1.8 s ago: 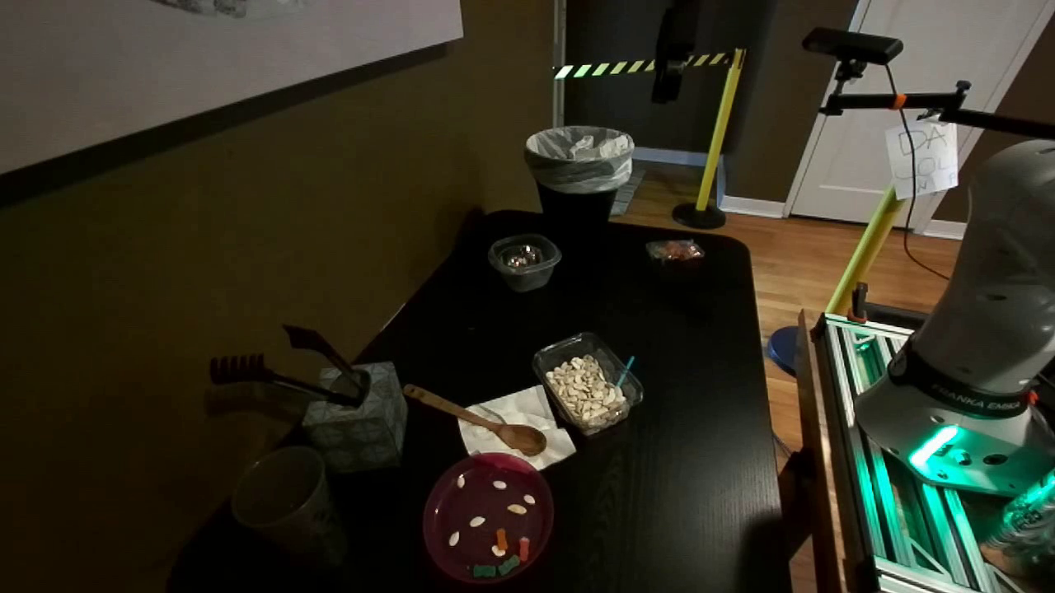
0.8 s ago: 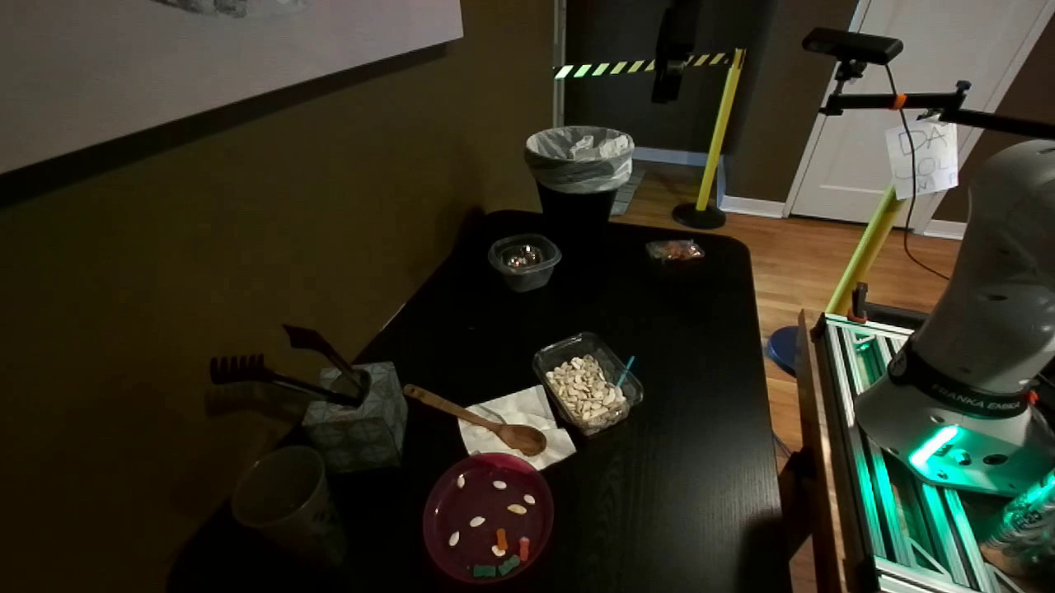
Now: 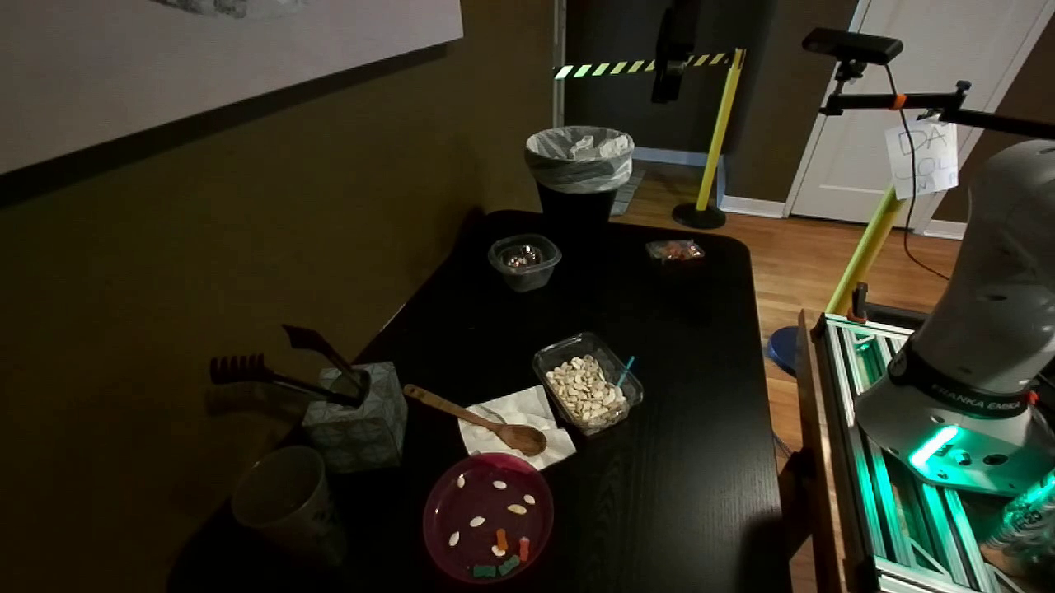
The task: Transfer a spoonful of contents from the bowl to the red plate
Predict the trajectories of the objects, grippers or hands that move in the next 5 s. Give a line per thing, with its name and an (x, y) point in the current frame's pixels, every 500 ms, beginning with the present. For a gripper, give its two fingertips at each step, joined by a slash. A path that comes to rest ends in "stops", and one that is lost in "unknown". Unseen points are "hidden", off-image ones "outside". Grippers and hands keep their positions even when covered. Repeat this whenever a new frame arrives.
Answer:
gripper: (660, 103)/(668, 102) (658, 102)/(665, 101) (556, 128)/(533, 135) (515, 215)/(485, 231) (508, 213)/(477, 229) (470, 290)/(427, 309) (476, 311)/(432, 333) (461, 346)/(420, 369) (454, 373)/(417, 400) (443, 376)/(405, 402) (462, 397)/(426, 426)

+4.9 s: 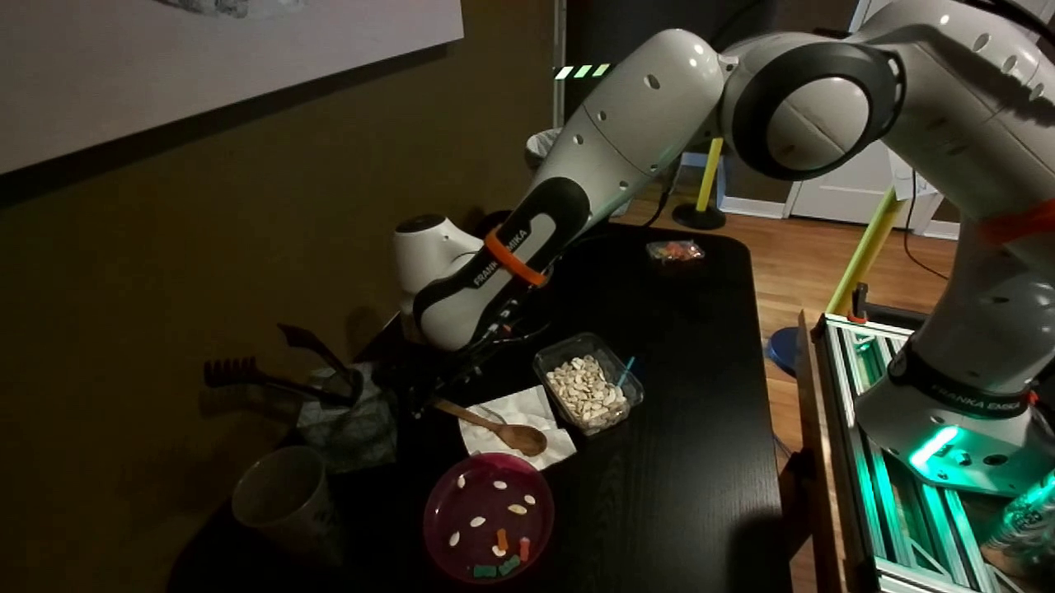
wooden spoon: (483, 422) (483, 422) (483, 422) (483, 422) (481, 425) (475, 415) (465, 389) (456, 371) (448, 343) (466, 309) (493, 275)
gripper: (460, 392)/(425, 421) (461, 396)/(426, 425) (457, 388)/(425, 419) (459, 390)/(432, 420) (452, 405)/(443, 415) (452, 399)/(444, 407) (446, 369)/(438, 375) (431, 350)/(422, 354) (420, 328)/(410, 330) (469, 269)/(461, 267) (498, 226)/(489, 222)

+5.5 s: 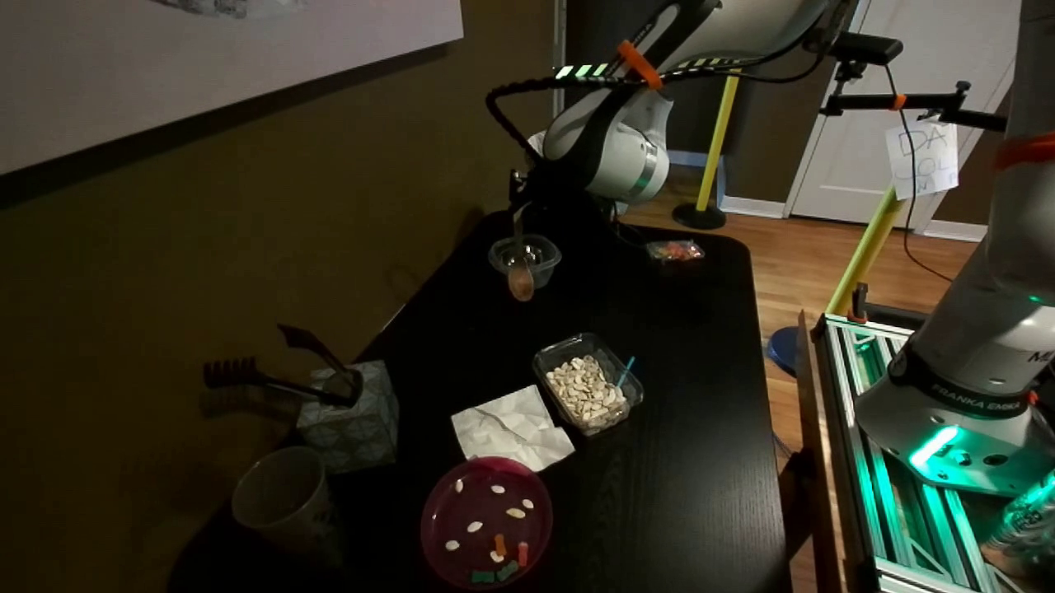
wooden spoon: (519, 244) (544, 258) (547, 263) (558, 247) (572, 262) (563, 278) (556, 305) (540, 292) (539, 296) (545, 302) (559, 313)
gripper: (519, 217)/(510, 213) (538, 226)/(529, 224) (540, 233)/(531, 232) (554, 201)/(545, 200) (567, 228)/(558, 227) (560, 244)/(551, 244) (549, 272)/(541, 273) (529, 257)/(520, 259) (530, 266)/(522, 268) (533, 269)/(525, 271) (539, 287)/(531, 290)

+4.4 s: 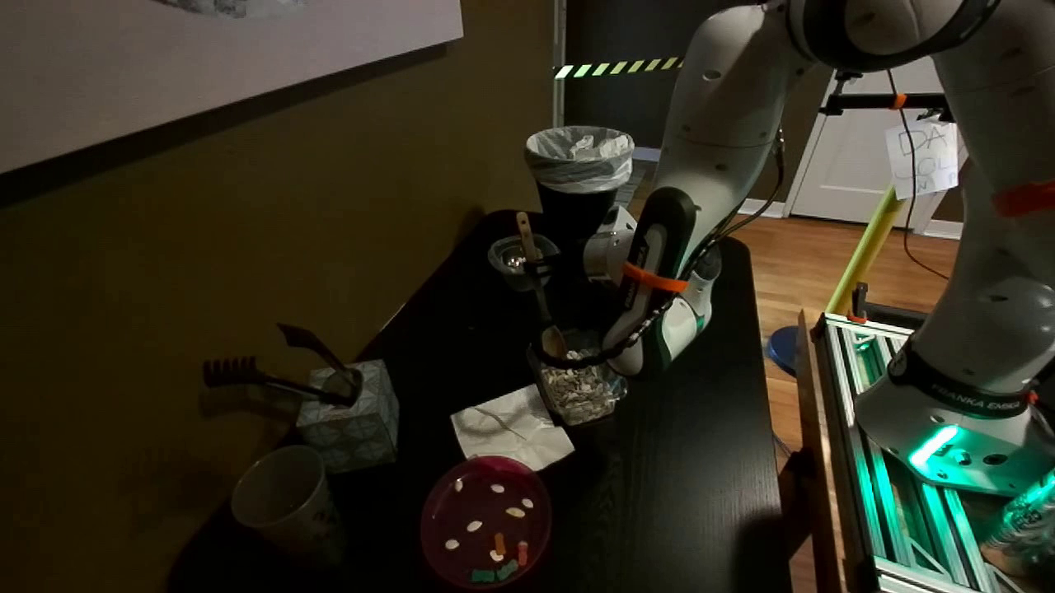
wooden spoon: (542, 300) (556, 311) (570, 321) (596, 328) (608, 334) (608, 334) (595, 331) (596, 352) (597, 361) stops
clear container of seeds: (577, 377) (594, 385) (612, 392) (618, 392) stops
gripper: (533, 266)/(524, 269) (537, 283)/(529, 286) (558, 299)/(550, 303) (581, 304)/(573, 307) (595, 313)/(586, 316) (593, 310)/(584, 311) (577, 308)/(567, 309) (569, 329)/(560, 331) (569, 331)/(560, 334) (570, 332)/(560, 334) (578, 345)/(568, 346)

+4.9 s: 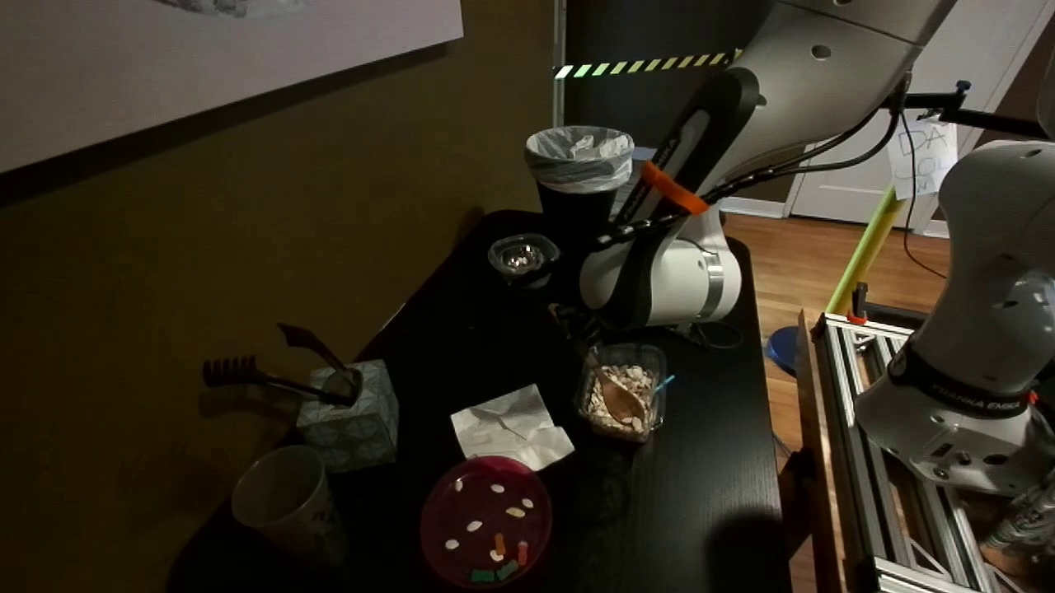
wooden spoon: (597, 366) (581, 374) (566, 382) (548, 386) (515, 374) (480, 361) (464, 346) (474, 324) (461, 332) (448, 336) (443, 336)
gripper: (578, 342)/(567, 344) (581, 357)/(570, 357) (571, 363)/(560, 362) (548, 360)/(536, 358) (525, 354)/(514, 349) (491, 316)/(480, 309) (476, 289)/(464, 282) (476, 277)/(465, 273) (461, 289)/(450, 286) (442, 287)/(431, 284) (434, 280)/(423, 278)

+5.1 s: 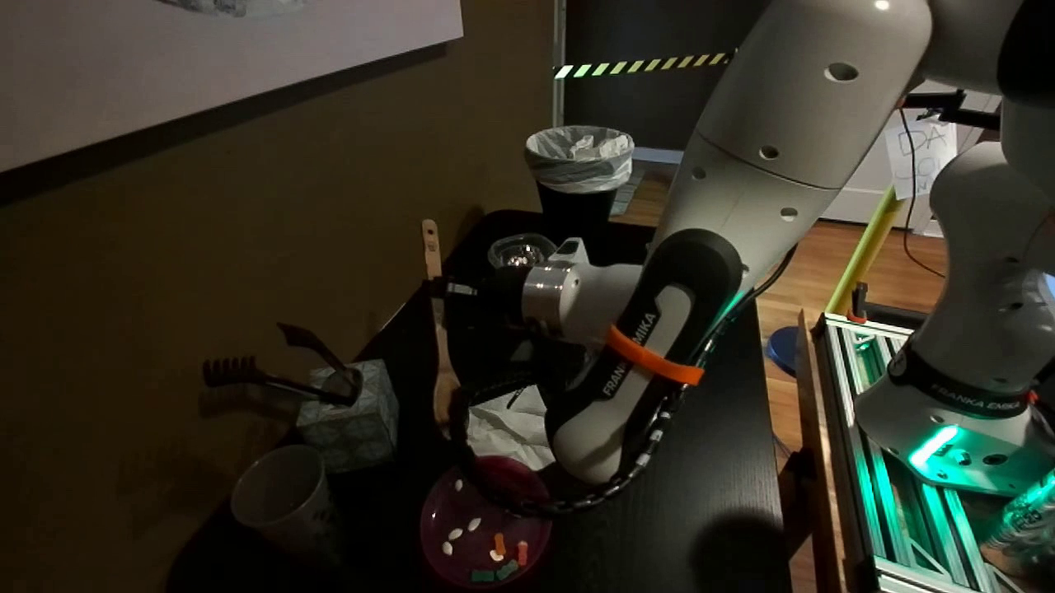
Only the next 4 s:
wooden spoon: (443, 343) (451, 347) (508, 318) (538, 320) (540, 341) (536, 361) (526, 382) (537, 380) (529, 390)
gripper: (434, 291)/(423, 290) (438, 300)/(428, 298) (498, 266)/(489, 265) (537, 286)/(527, 286) (542, 312)/(532, 309) (548, 344)/(538, 340) (536, 364)/(526, 360) (553, 359)/(544, 354) (547, 365)/(530, 355)

